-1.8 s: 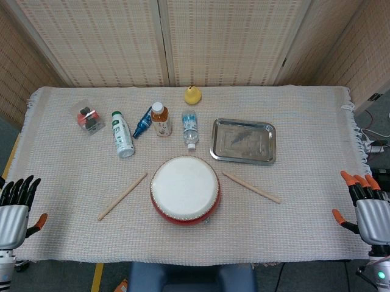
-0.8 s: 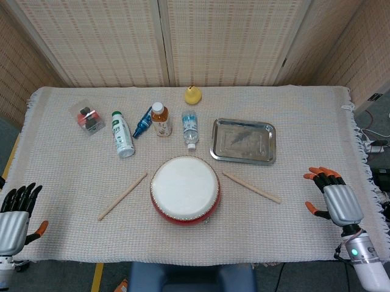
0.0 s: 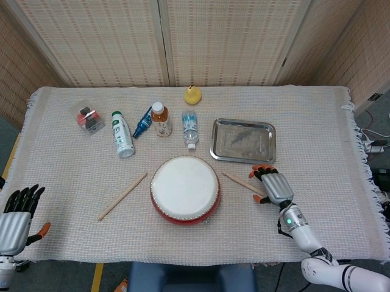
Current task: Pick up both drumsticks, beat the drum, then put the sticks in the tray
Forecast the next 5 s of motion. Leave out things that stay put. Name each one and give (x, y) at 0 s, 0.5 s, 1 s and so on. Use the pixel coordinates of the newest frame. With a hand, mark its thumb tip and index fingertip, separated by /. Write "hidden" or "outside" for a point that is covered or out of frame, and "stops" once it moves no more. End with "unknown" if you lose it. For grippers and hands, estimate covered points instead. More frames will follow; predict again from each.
wooden drumstick: (252, 187) (251, 187) (252, 188) (252, 189) (253, 184) (253, 178) (266, 178) (279, 179) (285, 184) (278, 187) (272, 185)
right robot hand: (254, 196)/(250, 176) (243, 192)/(239, 174) (241, 189)/(239, 182) (242, 192)/(240, 185) (242, 190)/(241, 183) (248, 178)/(244, 169) (263, 177)/(257, 169) (274, 177)/(267, 172) (268, 184)/(263, 180) (259, 188)/(258, 187) (255, 186)/(256, 190)

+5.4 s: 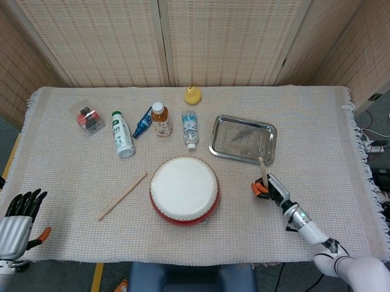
wooden drumstick: (264, 178) (259, 178) (270, 159) (274, 158) (277, 157) (282, 156) (283, 158) (286, 158) (292, 157) (294, 157) (296, 157)
wooden drumstick: (122, 196) (122, 196) (122, 196) (123, 196) (123, 197) (119, 204) (103, 210) (97, 212) (97, 212) (97, 215) (97, 217)
left robot hand: (50, 228)/(46, 193) (69, 217)/(71, 183) (96, 218)/(102, 189) (104, 219)/(108, 194) (105, 217)/(107, 203) (94, 215)/(95, 208) (76, 219)/(78, 212) (83, 217)/(86, 197) (99, 217)/(102, 205) (102, 219)/(103, 210) (106, 219)/(108, 210)
right robot hand: (253, 184)/(257, 190) (257, 181)/(261, 188) (272, 164)/(276, 171) (274, 163)/(279, 170) (276, 161)/(281, 169) (279, 160)/(284, 167) (280, 161)/(285, 168) (283, 161)/(288, 169) (288, 160)/(292, 167) (289, 160)/(294, 168) (291, 160)/(296, 168)

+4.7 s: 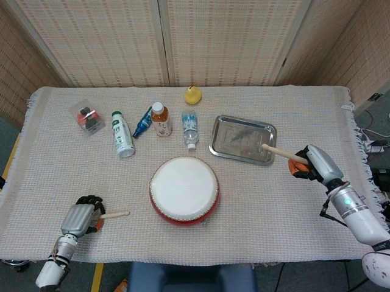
wooden drumstick: (294, 157) (297, 156) (299, 156) (300, 156) (300, 157) (299, 159) (301, 159) (302, 158) (304, 158) (307, 157) (309, 156)
wooden drumstick: (97, 217) (96, 217) (96, 216) (92, 208) (93, 202) (96, 201) (93, 203) (94, 204) (91, 208) (94, 213) (97, 215)
left robot hand: (102, 220)/(104, 213) (109, 219)/(111, 208) (111, 217)/(111, 210) (104, 208)/(103, 202) (95, 198)/(96, 195) (90, 193)/(101, 194) (92, 193)/(102, 192) (99, 200)/(101, 199) (98, 200)/(100, 205) (108, 205)/(105, 210) (117, 210)/(110, 212)
right robot hand: (289, 161)/(294, 168) (292, 160)/(297, 167) (293, 160)/(298, 167) (293, 159)/(299, 167) (293, 160)/(299, 168) (292, 162)/(298, 170) (294, 162)/(299, 169) (294, 161)/(300, 169) (296, 160)/(302, 167) (298, 159)/(304, 167) (301, 158)/(306, 166)

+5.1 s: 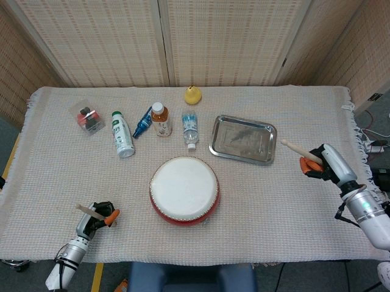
wooden drumstick: (310, 156) (310, 156) (309, 155) (307, 155) (305, 158) (301, 162) (273, 170) (245, 176) (236, 175) (231, 173) (231, 174)
wooden drumstick: (97, 215) (99, 216) (100, 215) (101, 214) (101, 210) (99, 207) (101, 196) (116, 185) (134, 182) (145, 183) (144, 182)
left robot hand: (118, 210)/(112, 212) (123, 214)/(115, 215) (124, 215)/(114, 217) (121, 213)/(112, 217) (113, 209)/(107, 215) (102, 204)/(96, 211) (96, 191)/(92, 199) (107, 180)/(103, 187) (126, 179)/(121, 185) (136, 182)/(131, 187) (135, 180)/(131, 186)
right robot hand: (301, 158)/(307, 165) (300, 158)/(307, 165) (300, 158)/(306, 165) (298, 158)/(304, 165) (297, 160)/(303, 167) (294, 165)/(299, 172) (272, 173)/(278, 178) (248, 178)/(253, 182) (240, 175)/(245, 180) (235, 174)/(240, 178) (235, 176)/(240, 180)

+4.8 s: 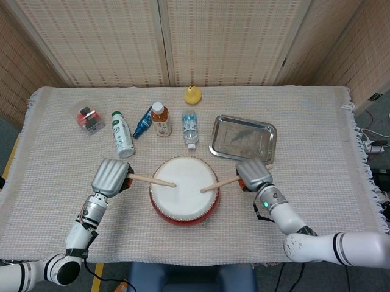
wooden drumstick: (236, 178) (223, 169) (230, 178) (232, 176) (230, 171) (228, 171) (231, 173) (230, 172) (228, 170) (230, 171) (239, 159)
wooden drumstick: (141, 178) (150, 187) (143, 178) (145, 179) (149, 183) (149, 183) (148, 180) (150, 183) (149, 184) (143, 180) (132, 174)
left robot hand: (132, 177)/(127, 183) (141, 186)/(136, 190) (134, 177)/(129, 183) (136, 177)/(131, 183) (140, 180)/(135, 186) (140, 182)/(136, 187) (139, 179)/(134, 185) (141, 181)/(137, 186) (140, 182)/(136, 187) (134, 179)/(129, 184) (123, 174)/(118, 179)
right robot hand: (239, 179)/(244, 183) (230, 170)/(235, 175) (232, 179)/(238, 184) (235, 177)/(240, 181) (234, 173)/(239, 177) (233, 172)/(238, 177) (235, 174)/(240, 178) (234, 173)/(239, 178) (233, 171)/(238, 175) (234, 172)/(239, 177) (243, 162)/(247, 165)

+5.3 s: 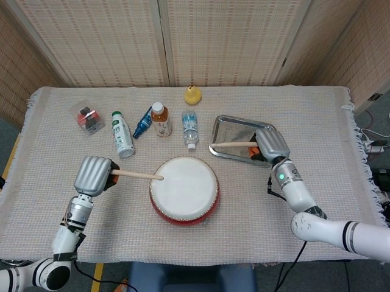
wooden drumstick: (127, 173) (119, 174) (116, 173) (115, 173) (132, 177) (152, 176) (166, 174) (172, 173) stops
left robot hand: (118, 174)/(113, 179) (111, 176)/(106, 180) (107, 175)/(102, 179) (107, 175)/(102, 179) (122, 177)/(118, 182) (140, 176)/(136, 180) (153, 174)/(149, 178) (159, 173)/(155, 176) (162, 173)/(158, 176) stops
right robot hand: (249, 148)/(254, 151) (252, 142)/(256, 145) (250, 144)/(252, 133) (249, 146)/(251, 119) (242, 149)/(239, 124) (227, 170)/(221, 146) (202, 186)/(197, 165) (186, 187)/(183, 170) (179, 183)/(178, 170) (176, 178)/(177, 171) (176, 179)/(177, 172)

